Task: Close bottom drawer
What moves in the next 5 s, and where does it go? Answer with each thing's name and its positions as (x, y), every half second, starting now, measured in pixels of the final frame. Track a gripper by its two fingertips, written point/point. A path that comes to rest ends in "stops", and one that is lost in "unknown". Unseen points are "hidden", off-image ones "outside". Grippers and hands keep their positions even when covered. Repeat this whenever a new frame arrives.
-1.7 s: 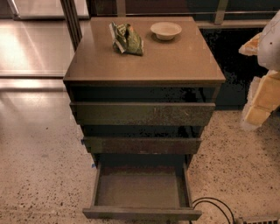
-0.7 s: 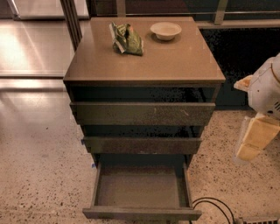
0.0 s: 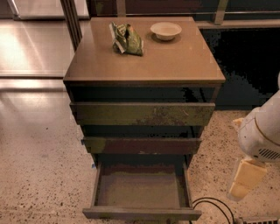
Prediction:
robot gripper with yellow fingers: (233, 122)/(231, 198) (230, 132)/(225, 207) (223, 142)/(216, 214) (213, 155)/(206, 220) (205, 171)/(194, 222) (202, 177)/(192, 218) (199, 182)/(189, 212) (195, 188)/(185, 209) (190, 195)/(180, 213) (184, 202)/(174, 217) (177, 203)/(167, 217)

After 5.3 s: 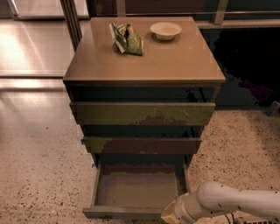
robot gripper with yellow fingers: (171, 203)/(161, 217) (166, 206)/(157, 218) (163, 206)/(153, 217) (160, 205)/(151, 215) (156, 202)/(149, 211) (153, 202)/(147, 210) (150, 207)/(144, 215) (150, 208)/(144, 217) (150, 214)/(144, 222) stops

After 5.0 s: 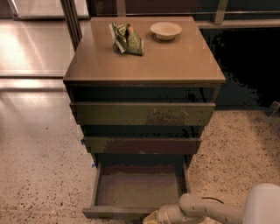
gray drawer: (142, 188) (142, 181) (142, 179) (142, 177) (142, 171) (142, 171) (142, 170) (142, 164) (142, 160) (142, 160) (142, 157)
robot gripper with yellow fingers: (148, 216)/(143, 222) (151, 207)/(146, 214) (151, 204)/(147, 211) (152, 200)/(147, 207) (151, 194)/(147, 201) (152, 192)/(148, 198) (153, 187)/(149, 193) (153, 179)/(150, 184) (152, 173)/(148, 178) (152, 172)/(148, 177) (153, 168)/(149, 173)

